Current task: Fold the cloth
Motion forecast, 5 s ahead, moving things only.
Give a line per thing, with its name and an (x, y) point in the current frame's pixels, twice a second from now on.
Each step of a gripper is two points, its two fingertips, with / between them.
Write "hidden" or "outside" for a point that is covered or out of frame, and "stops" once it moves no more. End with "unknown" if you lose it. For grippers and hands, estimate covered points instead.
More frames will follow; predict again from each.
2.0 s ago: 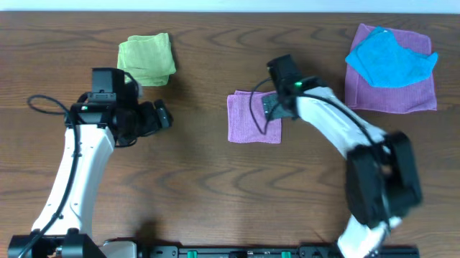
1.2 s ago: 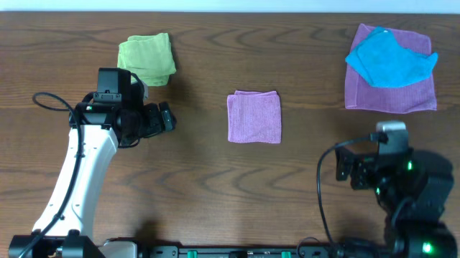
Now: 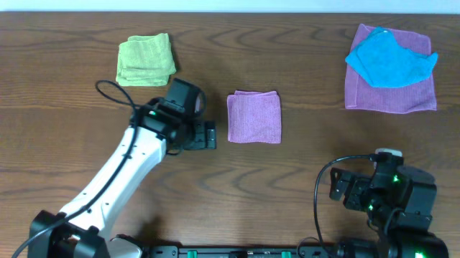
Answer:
small folded purple cloth: (254, 117) (254, 117) (254, 117) (254, 117) (254, 117) (254, 117) (253, 115) (249, 109) (233, 107) (205, 86) (175, 62)
robot's left gripper: (181, 140)/(214, 139) (214, 145)/(242, 129) (218, 144)/(241, 122) (216, 145)/(238, 122) (224, 150)/(234, 121) (245, 155)/(252, 126) (251, 135)/(255, 110) (247, 126)/(247, 125) (230, 115)/(230, 114) (204, 79)/(204, 78) (148, 39)/(147, 38)
robot's right gripper: (333, 170)/(370, 178) (335, 177)/(373, 183) (329, 185)/(366, 189) stops

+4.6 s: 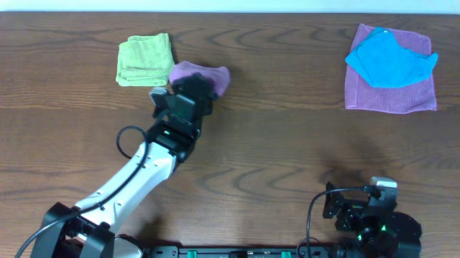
small folded purple cloth: (199, 81) (169, 57) (138, 32) (133, 28) (139, 31) (146, 44) (146, 48) (146, 51) stops
robot's left gripper: (195, 74)/(195, 73) (138, 36)/(138, 35) (134, 25)/(134, 24) (135, 16)/(135, 14) (142, 21)/(143, 20) (143, 34)/(145, 32) (137, 47)/(151, 21) (156, 76)/(158, 47) (160, 59)/(163, 31) (151, 71)/(156, 42) (142, 87)/(152, 56)

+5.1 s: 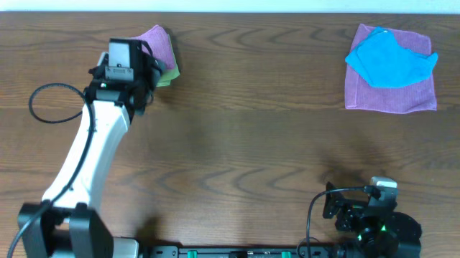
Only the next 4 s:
robot's left gripper: (140, 96)/(157, 67) (116, 116)/(154, 102) (89, 161)/(134, 156) (103, 176)/(143, 175) (113, 190)/(150, 190) stops

